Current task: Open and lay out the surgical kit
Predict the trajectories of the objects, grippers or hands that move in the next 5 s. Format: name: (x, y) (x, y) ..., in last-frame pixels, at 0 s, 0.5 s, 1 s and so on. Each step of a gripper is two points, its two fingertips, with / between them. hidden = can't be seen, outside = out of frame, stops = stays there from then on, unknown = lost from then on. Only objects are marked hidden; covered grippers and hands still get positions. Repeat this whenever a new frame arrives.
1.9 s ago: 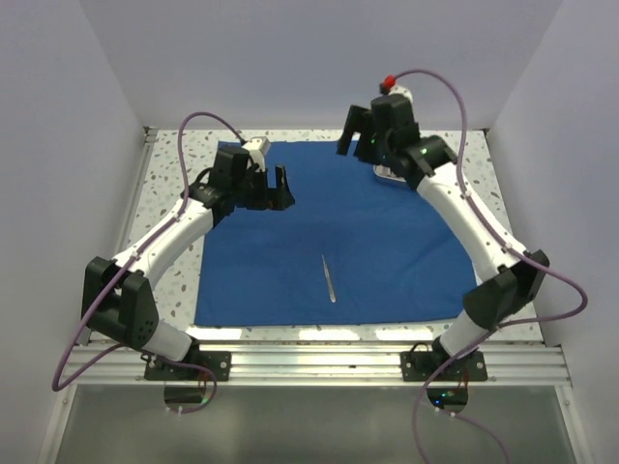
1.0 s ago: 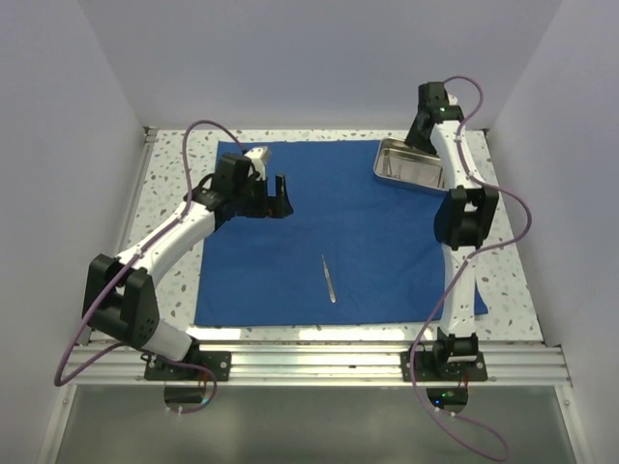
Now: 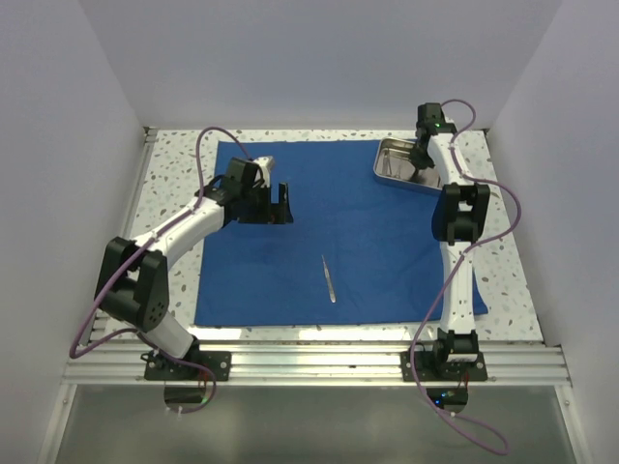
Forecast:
steel ring-handled forceps: (399, 167) (399, 167) (399, 167) (399, 167) (399, 167) (398, 167) (397, 167) (404, 156) (421, 145) (421, 203) (422, 265)
robot's left gripper: (263, 221)/(292, 221) (264, 220)/(292, 221) (264, 219)/(292, 219) (260, 224)/(289, 222) (259, 223)/(289, 221) (249, 223)/(280, 220) (245, 228)/(276, 224) (248, 226)/(279, 223) (248, 221)/(279, 219) (262, 214)/(291, 213) (261, 226)/(289, 226)
robot's right gripper: (418, 169)/(418, 169) (413, 167)/(423, 171) (418, 169)/(418, 169) (414, 167)/(415, 167) (394, 155)/(408, 161) (397, 153)/(399, 154) (398, 154)/(398, 154) (412, 136)/(412, 136) (437, 114)/(437, 114) (428, 180)/(428, 180) (424, 241)/(424, 241)

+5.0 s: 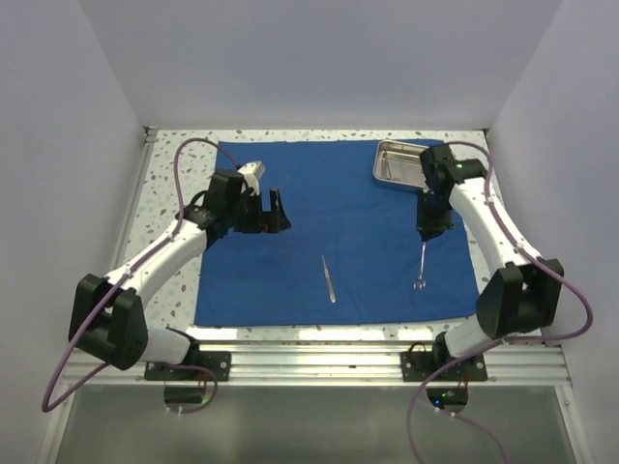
steel ring-handled forceps: (422, 265) (422, 275) (421, 284) (416, 287) stops
robot's left gripper: (261, 226)/(289, 226) (257, 230)/(285, 230) (253, 229)/(281, 229) (255, 223)/(284, 224) (242, 210)/(274, 210) (234, 198)/(264, 198) (217, 195)/(247, 195) (174, 194)/(208, 192) (176, 218)/(208, 217) (186, 221)/(218, 222) (183, 220)/(216, 220)
robot's right gripper: (425, 238)/(425, 238) (426, 261)/(426, 261) (405, 259)/(427, 256) (389, 175)/(420, 176) (374, 174)/(397, 175) (378, 155)/(398, 158) (380, 135)/(402, 140) (387, 139)/(410, 144) (392, 133)/(416, 138) (393, 136)/(413, 141) (382, 157)/(399, 160)

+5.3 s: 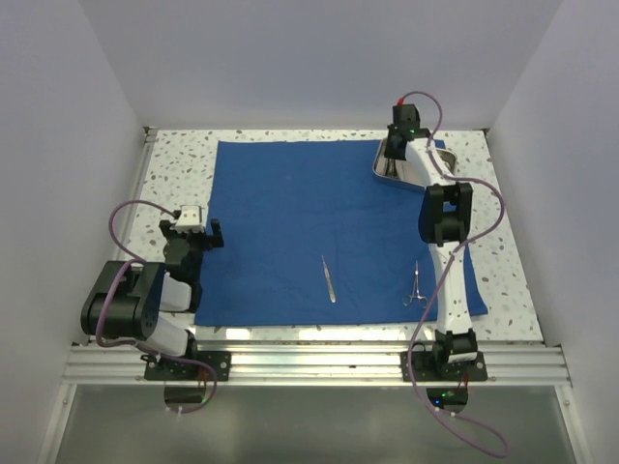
robot's right gripper: (391, 157)/(394, 157) (390, 162)/(390, 162) (396, 175)/(396, 175) (399, 172)/(399, 172) (398, 178)/(398, 178) (398, 179)/(398, 179) (415, 167)/(415, 167) (444, 189)/(444, 189) (433, 269)/(433, 269) (394, 168)/(423, 175) (379, 160)/(401, 164)

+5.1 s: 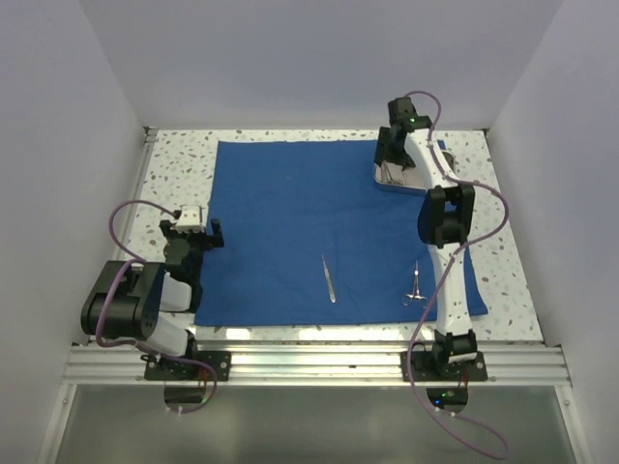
steel ring-handled forceps: (390, 170) (390, 170) (391, 170) (400, 172) (407, 174) (409, 174) (406, 174) (398, 172) (394, 171) stops
robot's right gripper: (382, 165)/(403, 168) (393, 171)/(411, 174) (384, 173)/(400, 175) (401, 173)/(413, 174) (396, 165)/(409, 167) (398, 164)/(411, 166) (394, 166)/(405, 168) (395, 168)/(396, 168) (396, 167)/(396, 167) (394, 166)/(401, 167) (391, 152)/(398, 154)

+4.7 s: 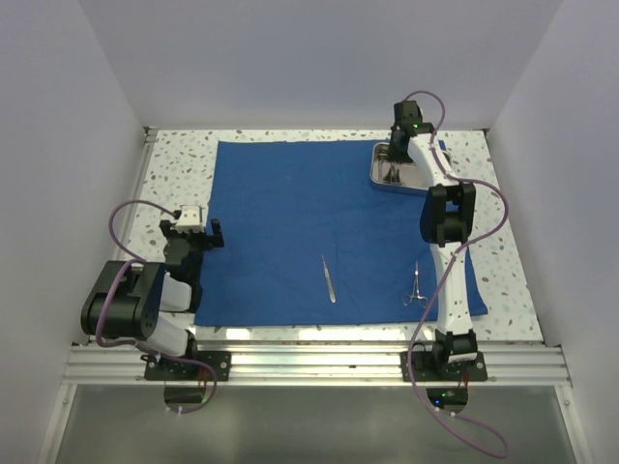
steel ring-handled forceps: (394, 170) (392, 169) (390, 168) (391, 174) (394, 182) (395, 185) (395, 185) (395, 185) (395, 185) (397, 184) (404, 173)
robot's right gripper: (393, 160)/(400, 161) (387, 153)/(394, 155) (387, 153)/(391, 153) (390, 160)/(390, 160) (402, 157)/(402, 157) (412, 134)/(419, 135) (389, 169)/(410, 171) (390, 172)/(405, 174) (400, 173)/(400, 173) (400, 173)/(400, 173) (411, 145)/(411, 145)

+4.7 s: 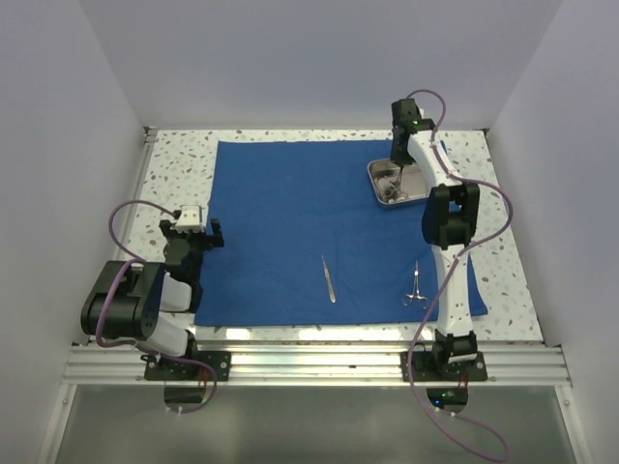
steel ring-handled forceps: (398, 184) (410, 163) (421, 219) (415, 282) (405, 293) stops
robot's right gripper: (403, 165)/(403, 165) (416, 140)/(416, 140) (429, 197)/(429, 197) (417, 273)/(417, 273) (394, 266)/(423, 270) (379, 151)/(412, 155) (373, 178)/(400, 180) (391, 152)/(416, 158) (394, 166)/(416, 171) (368, 190)/(390, 192) (372, 181)/(393, 181)

